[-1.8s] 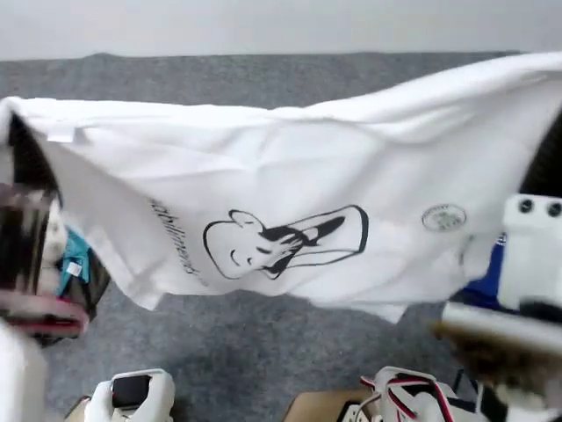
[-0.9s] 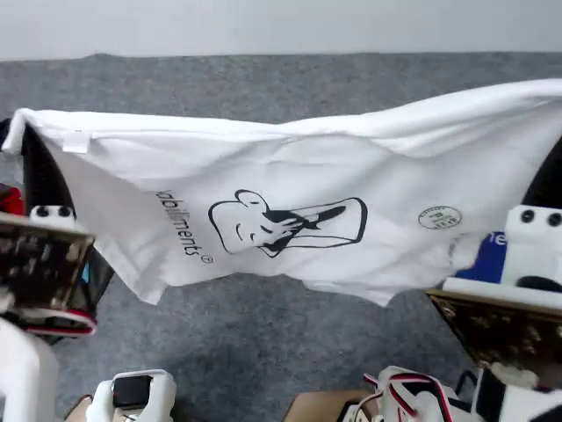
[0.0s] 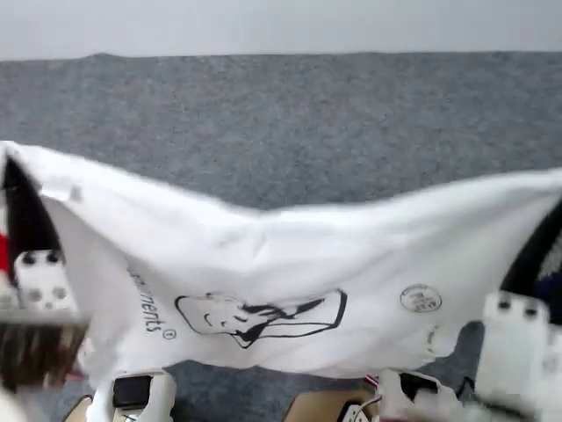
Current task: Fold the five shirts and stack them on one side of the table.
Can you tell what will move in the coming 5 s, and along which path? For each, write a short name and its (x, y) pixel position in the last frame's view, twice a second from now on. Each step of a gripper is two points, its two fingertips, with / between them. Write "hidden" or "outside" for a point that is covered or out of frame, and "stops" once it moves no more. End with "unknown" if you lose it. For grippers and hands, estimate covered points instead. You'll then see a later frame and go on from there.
white printed T-shirt: (278, 268) (306, 209) (294, 207) (284, 195) (283, 172) (284, 169) (284, 194) (284, 210) (284, 222) (284, 231) (284, 237)
left gripper: (10, 154)/(4, 156) (123, 158)/(118, 158) (137, 145)/(132, 145) (151, 119)/(146, 119) (163, 84)/(157, 84) (161, 89)/(156, 88) (159, 133)/(153, 131) (153, 155)/(148, 153) (155, 176)/(149, 174) (155, 210)/(149, 208) (149, 226)/(144, 224)
right gripper: outside (488, 114)/(494, 113) (442, 99)/(448, 98) (408, 77)/(414, 75) (400, 57)/(405, 55) (400, 58)/(405, 56) (397, 106)/(402, 103) (391, 142)/(397, 139) (386, 179)/(392, 177) (390, 244)/(395, 242) (386, 290)/(392, 288)

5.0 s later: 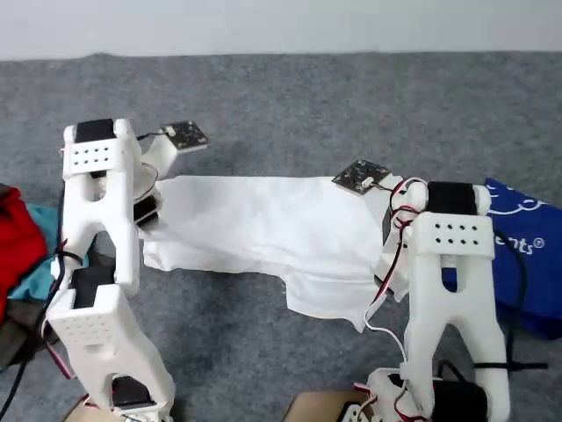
left gripper: (149, 226)/(144, 224) (150, 255)/(130, 243) (119, 200)/(102, 194) (161, 193)/(149, 188) (161, 195)/(152, 191) (161, 168)/(150, 164) (238, 194)/(229, 187) (307, 274)/(303, 259) (331, 319)/(328, 300) (342, 335)/(340, 318) (338, 328)/(337, 320)
right gripper: (386, 290)/(392, 288) (383, 293)/(395, 295) (383, 259)/(398, 262) (352, 225)/(365, 224) (360, 207)/(370, 205) (355, 195)/(368, 199) (428, 199)/(443, 197) (540, 251)/(553, 253) (543, 282)/(556, 286) (544, 296)/(557, 301) (544, 296)/(557, 301)

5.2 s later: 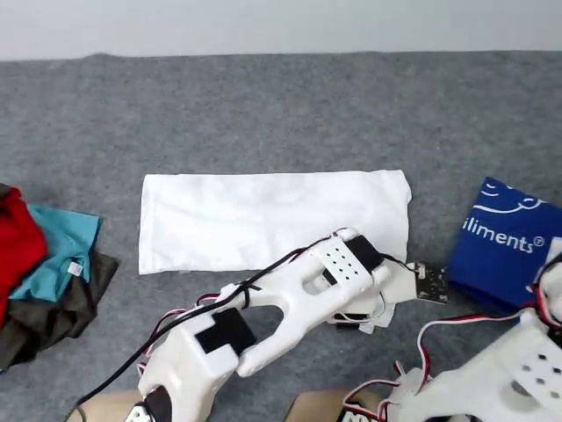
white printed T-shirt: (284, 233) (282, 232) (279, 228) (276, 224) (274, 223) (273, 221) (273, 221) (273, 221) (273, 221) (273, 221) (267, 219)
left gripper: (337, 325)/(336, 320) (339, 310)/(339, 305) (335, 289)/(335, 284) (336, 265)/(334, 260) (328, 249)/(325, 242) (321, 234)/(316, 223) (302, 204)/(295, 194) (246, 177)/(234, 171) (166, 201)/(139, 199) (170, 231)/(136, 226) (165, 236)/(137, 230)
right gripper: (544, 296)/(557, 301) (544, 296)/(557, 301) (544, 296)/(557, 301) (544, 296)/(557, 301) (542, 296)/(554, 301) (540, 296)/(552, 301) (538, 296)/(550, 300) (527, 292)/(540, 297) (508, 290)/(521, 295) stops

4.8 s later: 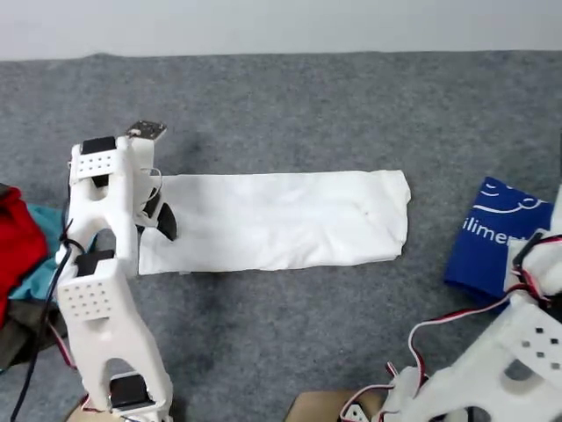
white printed T-shirt: (273, 221) (258, 217) (243, 214) (255, 214) (273, 214) (287, 214) (298, 216) (306, 218) stops
left gripper: (173, 241)/(140, 234) (152, 229)/(132, 225) (131, 218)/(124, 215) (173, 213)/(168, 210) (230, 209)/(225, 206) (278, 213)/(273, 209) (320, 221)/(315, 217) (350, 229)/(341, 222) (317, 207)/(303, 198) (203, 162)/(191, 159) (200, 218)/(188, 213)
right gripper: (508, 290)/(521, 295) (508, 290)/(521, 295) (508, 290)/(521, 295) (508, 290)/(521, 295) (508, 290)/(521, 295) (508, 290)/(521, 295) (508, 290)/(521, 295) (508, 290)/(521, 295) (498, 287)/(512, 291) (453, 257)/(468, 259) (376, 211)/(391, 210)

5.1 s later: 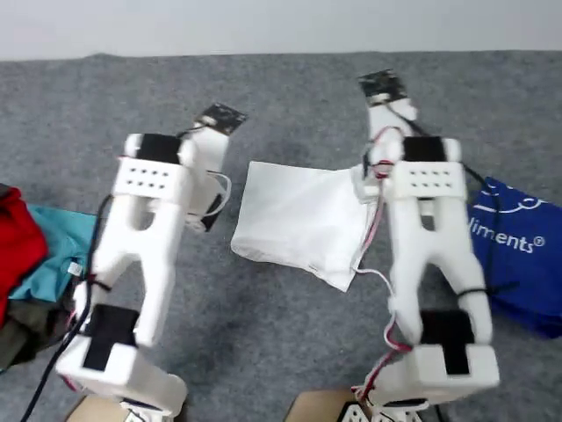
left gripper: (206, 232)/(194, 227) (250, 245)/(241, 240) (242, 232)/(233, 228) (230, 203)/(221, 199) (243, 183)/(235, 179) (263, 186)/(256, 182) (251, 182)/(244, 178) (253, 169)/(246, 165) (212, 153)/(204, 150) (258, 179)/(249, 175) (285, 198)/(274, 193)
right gripper: (361, 202)/(376, 201) (349, 199)/(361, 197) (349, 194)/(362, 193) (350, 195)/(365, 196) (332, 217)/(350, 223) (336, 239)/(350, 246) (355, 241)/(368, 248) (360, 224)/(373, 229) (364, 203)/(378, 203) (416, 198)/(430, 199) (497, 215)/(509, 220)

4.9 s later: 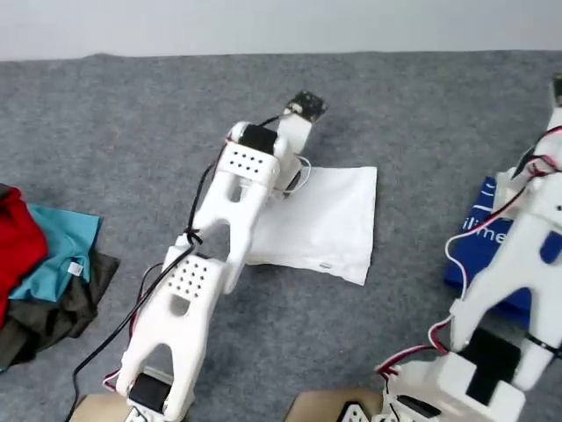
left gripper: (285, 198)/(274, 193) (281, 199)/(272, 194) (277, 200)/(270, 196) (273, 191)/(267, 188) (253, 165)/(246, 162) (177, 126)/(168, 124) (104, 160)/(96, 162) (91, 180)/(83, 182) stops
right gripper: (497, 215)/(509, 220) (498, 215)/(510, 220) (498, 215)/(511, 220) (499, 215)/(511, 220) (467, 208)/(480, 211) (382, 195)/(396, 195) (321, 218)/(336, 222) (321, 241)/(335, 247) (328, 206)/(341, 207) (345, 187)/(357, 186) (356, 175)/(369, 174)

